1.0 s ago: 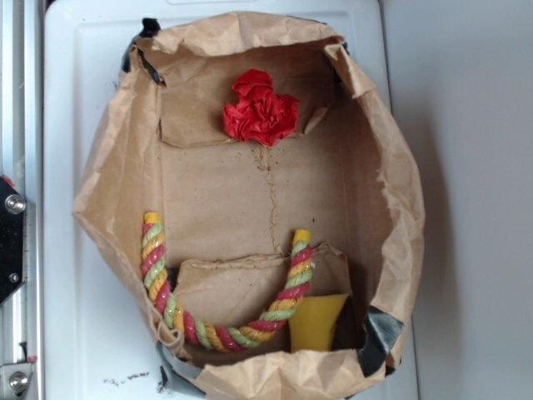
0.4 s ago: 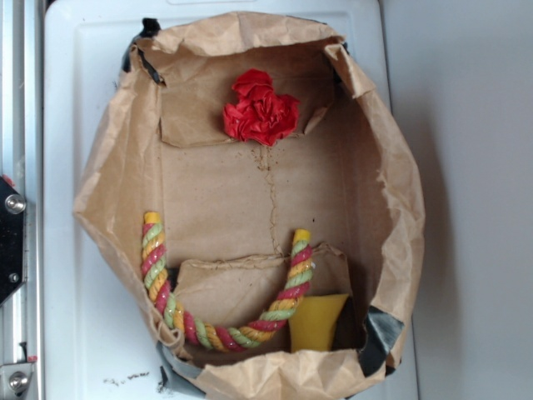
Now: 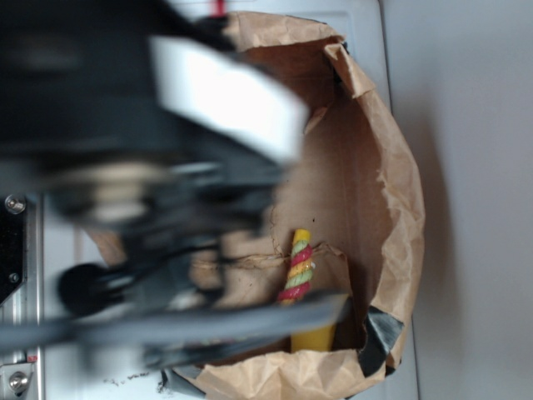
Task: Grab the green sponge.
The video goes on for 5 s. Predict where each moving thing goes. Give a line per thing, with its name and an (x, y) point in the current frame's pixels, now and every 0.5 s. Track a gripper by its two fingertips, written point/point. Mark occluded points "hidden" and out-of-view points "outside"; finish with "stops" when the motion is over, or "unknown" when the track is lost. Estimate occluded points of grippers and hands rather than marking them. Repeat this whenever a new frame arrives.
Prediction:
black robot gripper: (171, 288)/(183, 167) (283, 277)/(293, 159) (262, 285)/(279, 183) (267, 287)/(286, 190) (279, 321)/(304, 229) (277, 338)/(296, 251) (254, 338)/(275, 254) (267, 344)/(292, 260) (291, 348)/(315, 267) (319, 344)/(344, 274) (325, 337)/(340, 283)

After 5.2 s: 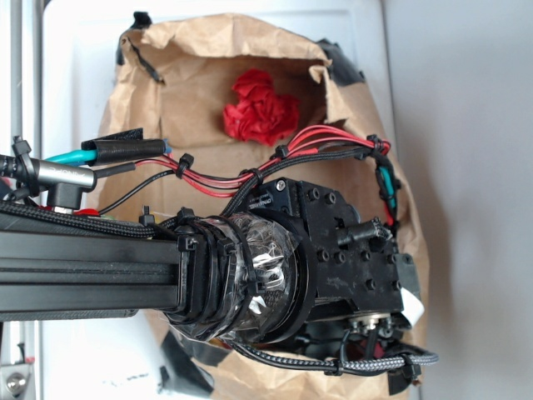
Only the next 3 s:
black robot gripper: (325, 333)/(335, 288) (321, 328)/(328, 297) (302, 328)/(306, 299) (293, 326)/(296, 295) (293, 321)/(295, 288) (274, 283)/(276, 249) (281, 221)/(283, 188)

